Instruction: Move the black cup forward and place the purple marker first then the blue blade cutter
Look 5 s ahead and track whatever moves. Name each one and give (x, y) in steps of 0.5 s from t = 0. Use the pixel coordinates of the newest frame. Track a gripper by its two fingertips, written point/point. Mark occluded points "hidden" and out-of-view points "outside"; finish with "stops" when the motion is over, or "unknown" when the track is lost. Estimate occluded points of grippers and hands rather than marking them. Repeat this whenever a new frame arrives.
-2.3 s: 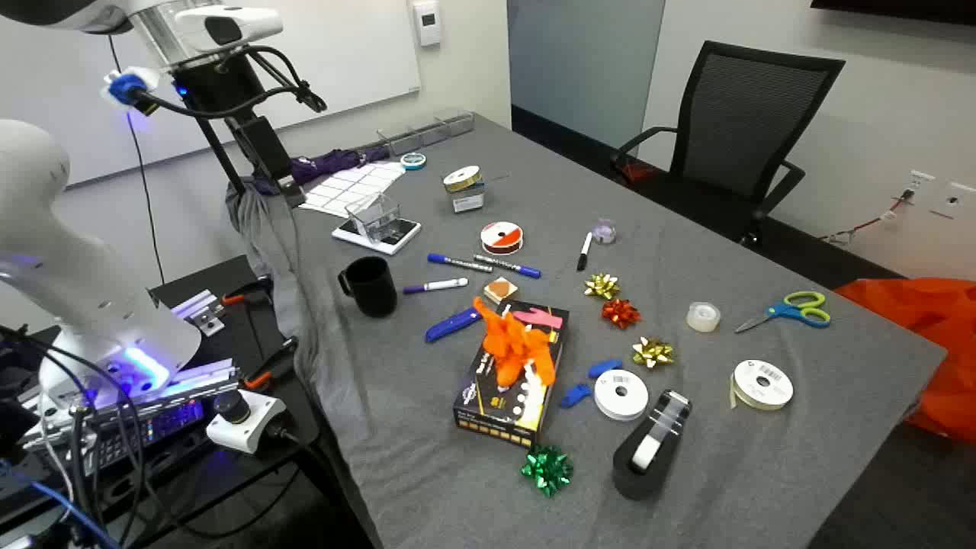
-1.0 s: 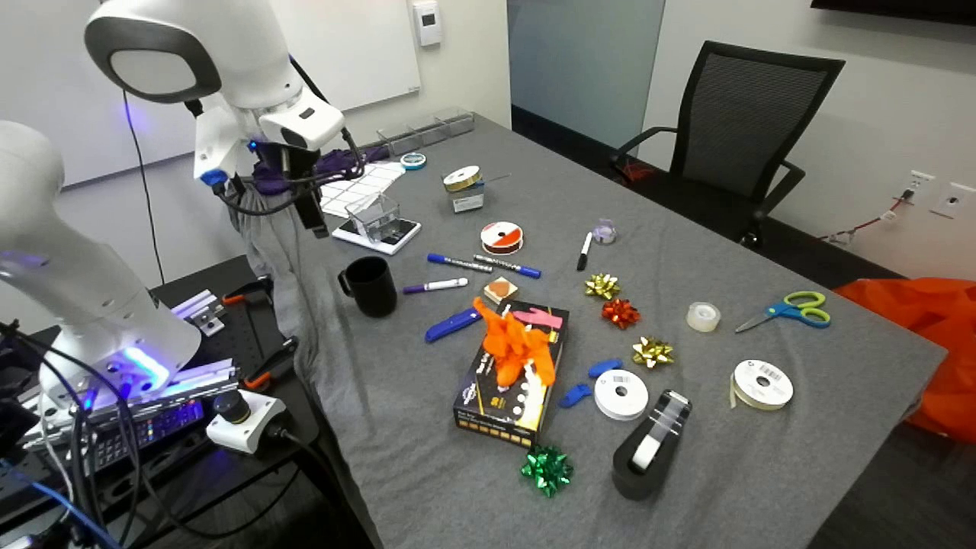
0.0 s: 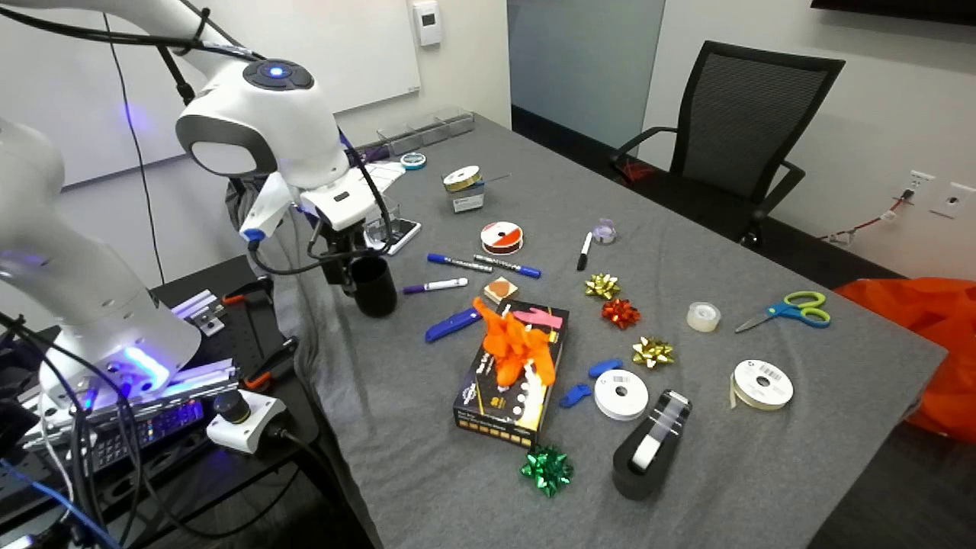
black cup: (371, 287) (371, 287) (371, 287) (373, 287) (375, 289) (364, 278) (360, 235) (362, 178) (396, 156) (425, 163) (439, 191)
gripper: (352, 287)/(361, 250) (353, 305)/(362, 271) (356, 312)/(366, 278) (366, 310)/(370, 291) (371, 300)/(372, 297) (366, 296)/(366, 293) (349, 248)/(349, 245) (354, 184)/(355, 182) (386, 136)/(387, 134) (425, 167)/(427, 165) (448, 189)/(449, 188)

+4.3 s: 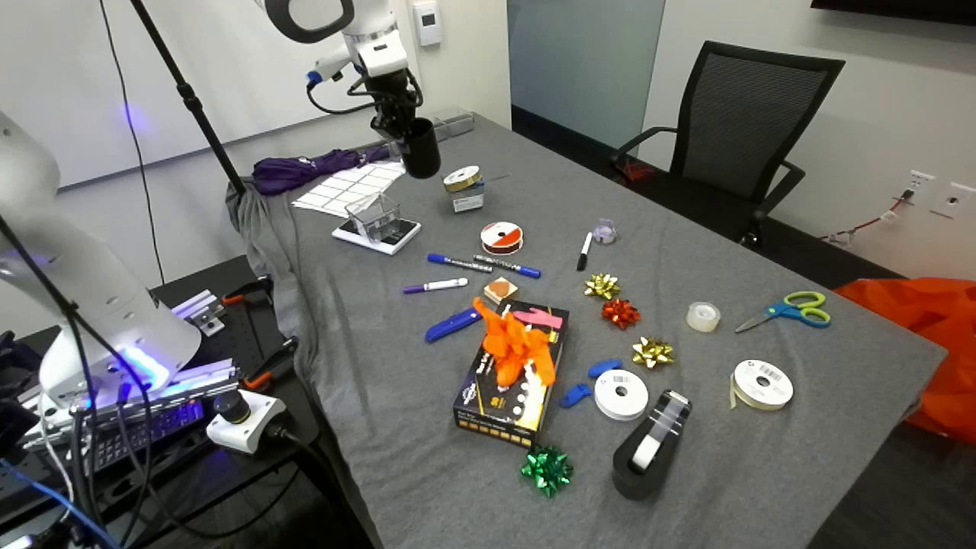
black cup: (418, 149) (432, 178) (447, 207) (452, 223) stops
gripper: (408, 151)/(409, 149) (442, 176)/(443, 174) (448, 210)/(450, 208) (442, 229)/(443, 228) (439, 227)/(450, 214) (419, 216)/(438, 191) (406, 223)/(414, 198) (425, 228)/(415, 205) (425, 230)/(415, 206) (423, 252)/(416, 226) (432, 268)/(425, 244)

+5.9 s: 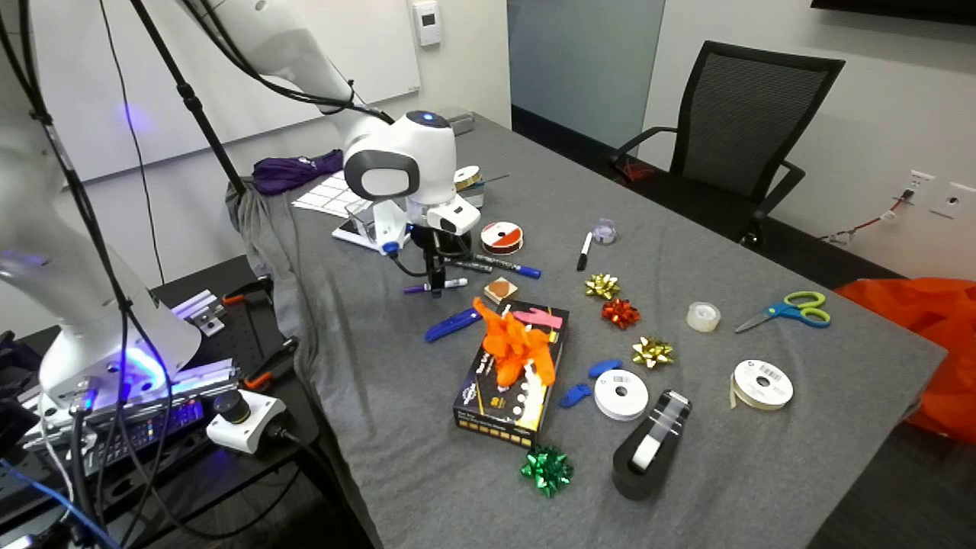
gripper: (437, 296)/(433, 281) (435, 298)/(430, 281) (433, 294)/(429, 282) (433, 287)/(433, 285) (436, 290)/(434, 284) (437, 295)/(434, 287) (437, 293)/(435, 288) (438, 278)/(437, 273) (438, 274)/(436, 266) (435, 289)/(428, 268) (432, 294)/(425, 275)

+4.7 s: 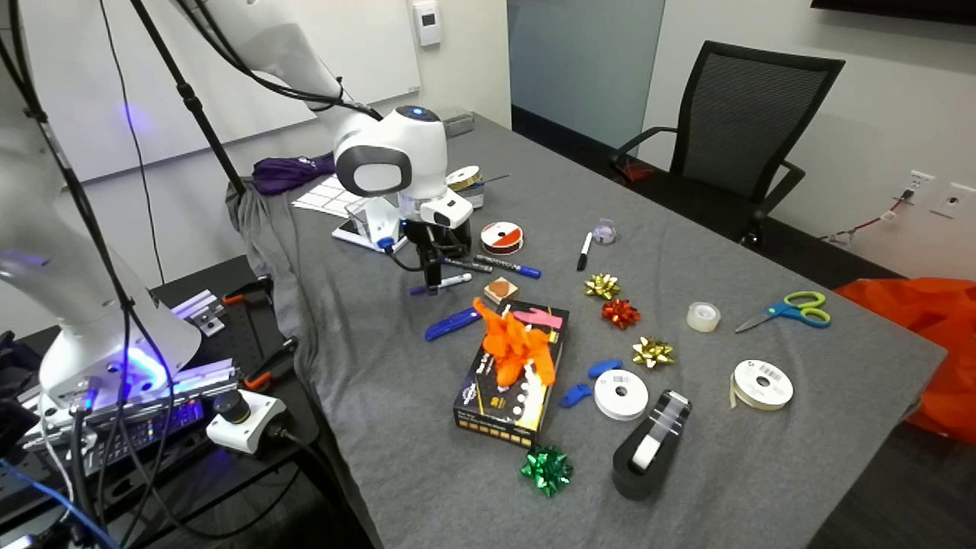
purple marker: (441, 284) (441, 284) (441, 283) (441, 282) (441, 279) (422, 265) (396, 222) (394, 189) (408, 191) (414, 197) (428, 206)
gripper: (434, 293)/(426, 270) (431, 294)/(426, 279) (433, 292)/(427, 277) (433, 289)/(431, 284) (435, 287)/(433, 283) (419, 275)/(417, 270) (381, 231)/(381, 227) (382, 179)/(383, 175) (403, 200)/(405, 196) (405, 192)/(408, 189) (422, 201)/(424, 197)

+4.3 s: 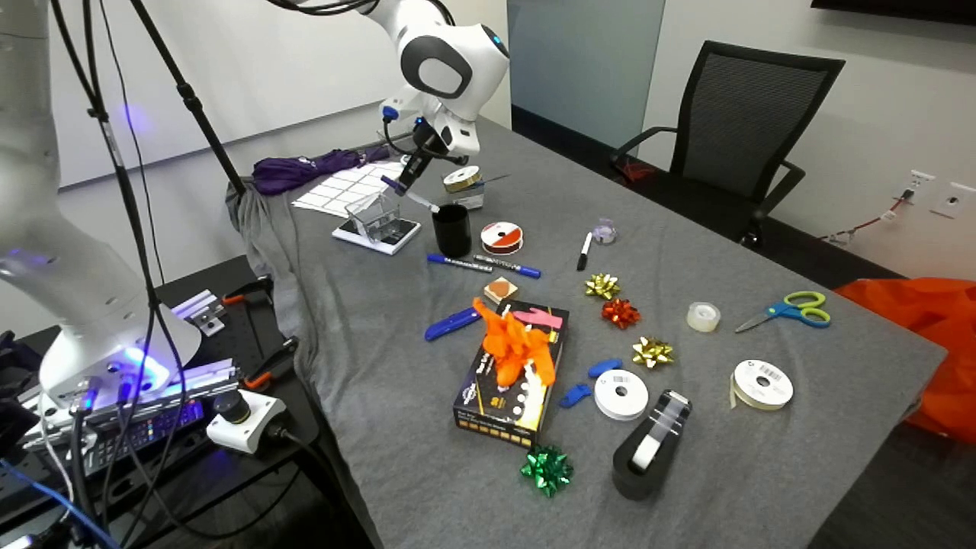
purple marker: (409, 194) (423, 203) (438, 213) (444, 217) (444, 218) (444, 218) hidden hidden hidden hidden hidden
gripper: (401, 195)/(403, 192) (419, 196)/(421, 192) (425, 208)/(428, 204) (427, 211)/(435, 199) (444, 205)/(447, 184) (460, 217)/(452, 194) (467, 275)/(446, 250) (462, 310)/(436, 286) (454, 319)/(430, 295) (458, 324)/(438, 300) (459, 331)/(443, 309)

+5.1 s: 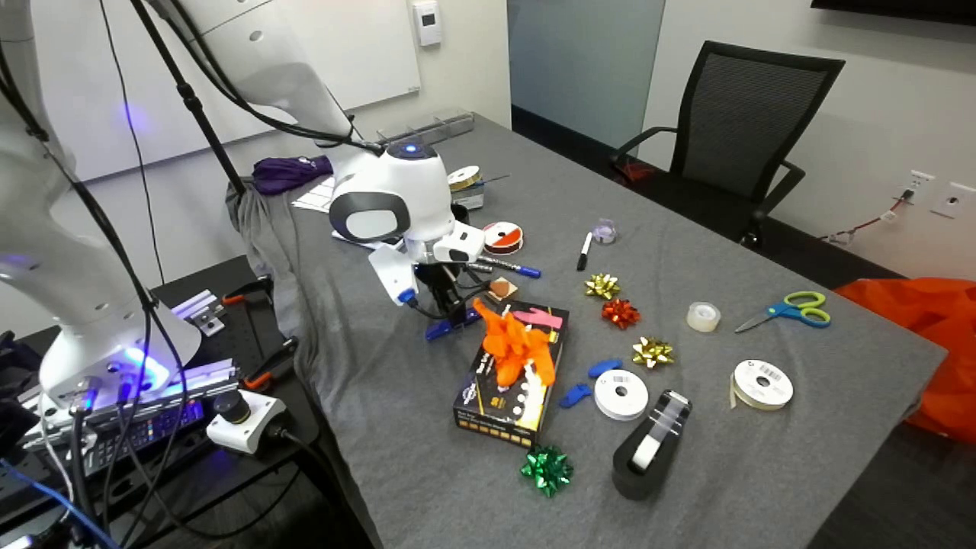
blue blade cutter: (453, 323) (456, 324) (459, 325) (459, 325) (459, 325) (459, 325) (462, 319) (460, 308) (453, 296) (436, 266) (402, 225)
gripper: (458, 331)/(444, 312) (458, 324)/(451, 316) (457, 319)/(456, 319) (461, 325)/(454, 315) (466, 333)/(449, 310) (464, 335)/(447, 309) (459, 330)/(451, 317) (459, 327)/(453, 317) (449, 310)/(442, 300) (434, 282)/(427, 271) (398, 237)/(395, 227)

